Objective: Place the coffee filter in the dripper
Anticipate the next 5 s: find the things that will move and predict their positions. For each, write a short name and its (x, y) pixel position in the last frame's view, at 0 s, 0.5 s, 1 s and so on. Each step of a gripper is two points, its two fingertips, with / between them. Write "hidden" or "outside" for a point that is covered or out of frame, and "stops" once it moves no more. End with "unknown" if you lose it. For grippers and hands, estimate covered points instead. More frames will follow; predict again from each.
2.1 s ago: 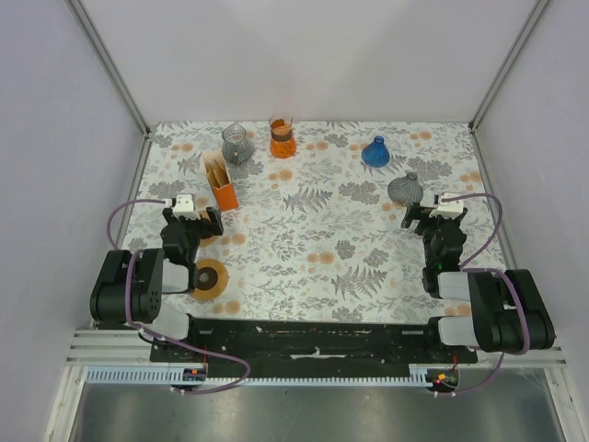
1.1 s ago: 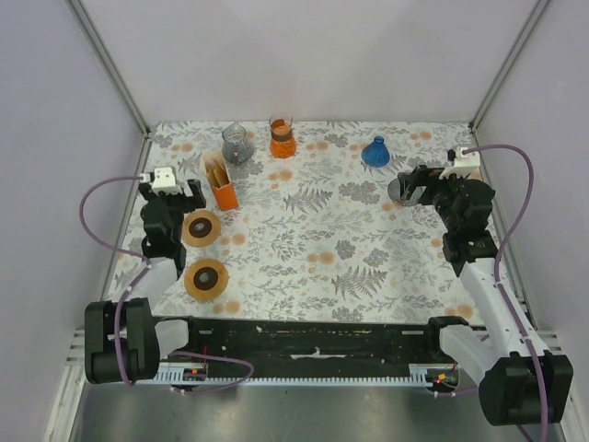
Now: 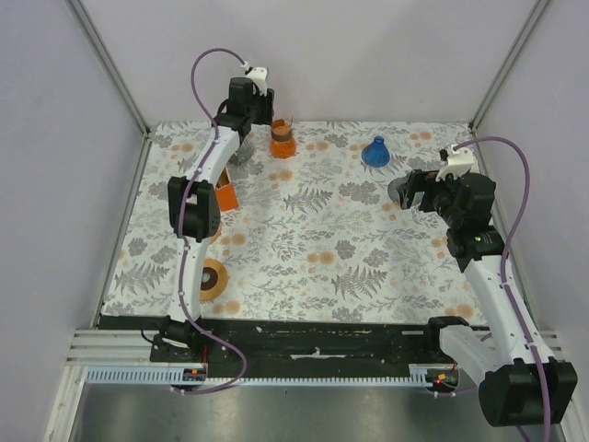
orange glass carafe: (283, 137) (283, 137) (287, 151) (307, 199) (312, 221) stops
wooden dripper ring: (201, 228) (201, 228) (201, 228) (201, 228) (201, 228) (201, 228) (201, 228) (201, 228) (200, 228) (200, 226) (190, 212)
robot's left gripper: (260, 110)/(274, 113) (267, 117)/(276, 118) (278, 129)/(278, 129) (301, 178)/(301, 178) (307, 198)/(309, 199) (298, 180)/(313, 191) (173, 176)/(193, 180) (179, 216)/(192, 219) (186, 222)/(197, 224) (194, 223)/(194, 223) (179, 223)/(179, 223)

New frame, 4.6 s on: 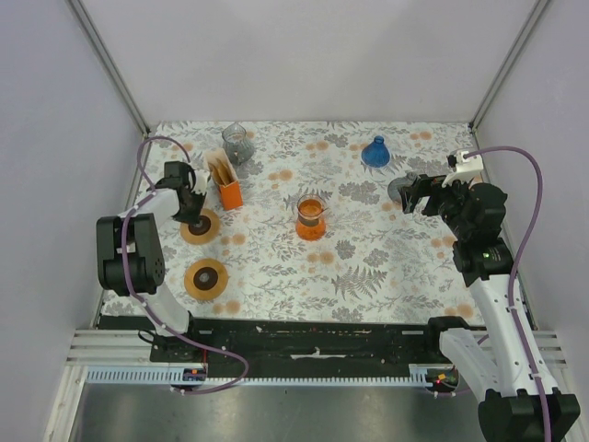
wooden dripper ring: (200, 226) (188, 210) (195, 202) (232, 207) (268, 213) (271, 219) (296, 199) (311, 190) (311, 197) stops
robot's left gripper: (193, 223)/(193, 223) (176, 220)/(176, 220) (176, 181)/(176, 181) (238, 179)/(238, 179) (266, 206)/(266, 206) (270, 213)/(270, 213) (243, 170)/(257, 178) (249, 178)/(270, 185) (268, 190)/(288, 196) stops
robot's right gripper: (400, 186)/(431, 181) (398, 187)/(430, 181) (354, 214)/(374, 190) (310, 236)/(314, 195) (291, 232)/(286, 190) (278, 215)/(278, 215) (307, 194)/(307, 194) (324, 184)/(325, 184) (323, 192)/(323, 192) (322, 191)/(324, 193) (329, 188)/(334, 191)

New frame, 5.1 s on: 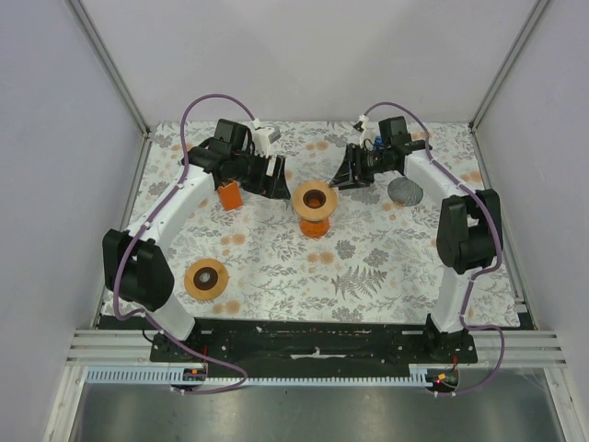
grey ribbed glass dripper: (405, 189) (405, 189) (406, 188) (407, 187) (407, 187) (406, 188) (405, 174) (377, 136) (322, 145) (311, 146) (305, 146)
robot's left gripper: (270, 190)/(290, 196) (269, 189)/(288, 196) (268, 189)/(288, 196) (268, 189)/(287, 196) (267, 188)/(287, 196) (267, 186)/(286, 194) (269, 187)/(288, 196) (283, 155)/(299, 167) (299, 153)/(309, 161) (308, 161)/(308, 161) (289, 174)/(289, 174)
robot's right gripper: (331, 185)/(339, 187) (390, 163)/(409, 162) (411, 179)/(426, 180) (412, 177)/(425, 178) (420, 168)/(431, 169) (416, 175)/(423, 176) (414, 176)/(414, 176) (390, 131)/(390, 131) (346, 141)/(346, 141) (340, 145)/(341, 143) (347, 152)/(364, 137)

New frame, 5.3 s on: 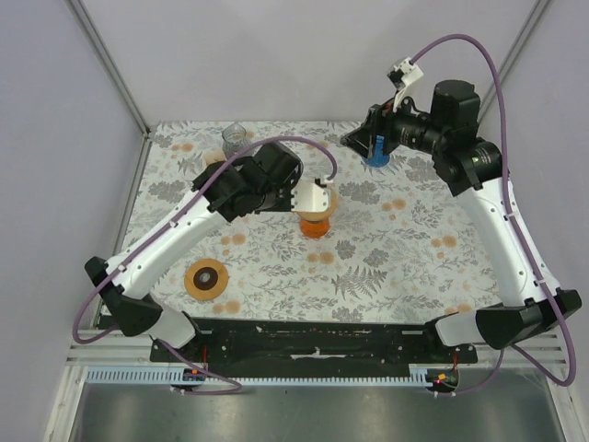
grey ribbed glass dripper: hidden (288, 190) (297, 181) (327, 169) (321, 183) (318, 186) (316, 188) stops
robot's left gripper: (274, 192)/(274, 192) (272, 202)/(272, 202) (279, 196)/(279, 196) (278, 150)/(287, 177) (277, 162)/(299, 171) (294, 173)/(307, 176) (298, 186)/(305, 187) (302, 188)/(302, 188) (303, 189)/(303, 189) stops
robot's right gripper: (342, 139)/(360, 126) (297, 173)/(313, 158) (301, 176)/(301, 176) (333, 164)/(333, 164) (329, 181)/(329, 181) (327, 185)/(327, 185) (325, 187)/(325, 187) stops

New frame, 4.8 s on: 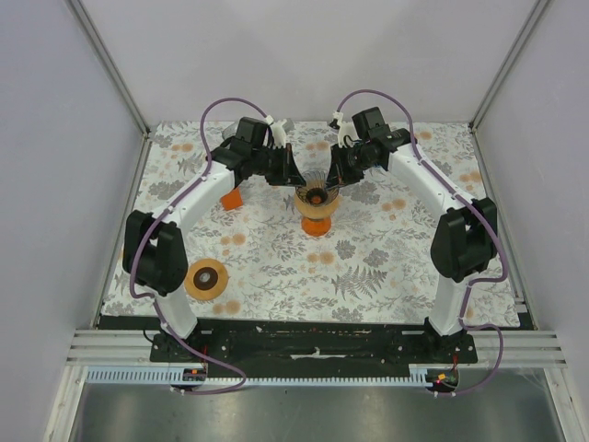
robot's left gripper: (305, 186)/(305, 186) (299, 191)/(306, 191) (295, 186)/(305, 188) (298, 188)/(299, 188) (300, 188)/(301, 188) (294, 184)/(301, 186) (280, 158)/(294, 161) (214, 143)/(223, 143) (211, 156)/(216, 157) (214, 163)/(218, 164) (217, 167)/(220, 168)
robot's right gripper: (326, 189)/(326, 189) (319, 193)/(324, 191) (317, 187)/(325, 184) (321, 188)/(321, 188) (321, 188)/(321, 188) (320, 190)/(324, 189) (318, 177)/(328, 174) (334, 166)/(345, 161) (336, 172)/(348, 167) stops

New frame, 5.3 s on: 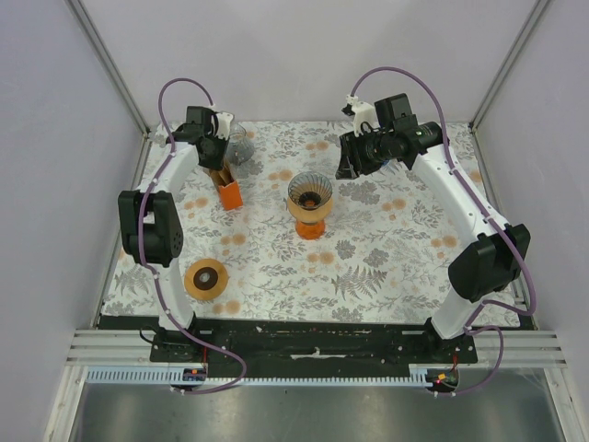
robot's left gripper: (218, 166)/(222, 167) (221, 166)/(221, 166) (216, 156)/(216, 156) (214, 158)/(214, 158) (216, 162)/(220, 163) (222, 165)/(225, 165) (223, 171)/(229, 172) (225, 171)/(226, 171) (221, 166)/(221, 166) (215, 156)/(218, 156) (216, 155)/(221, 155)

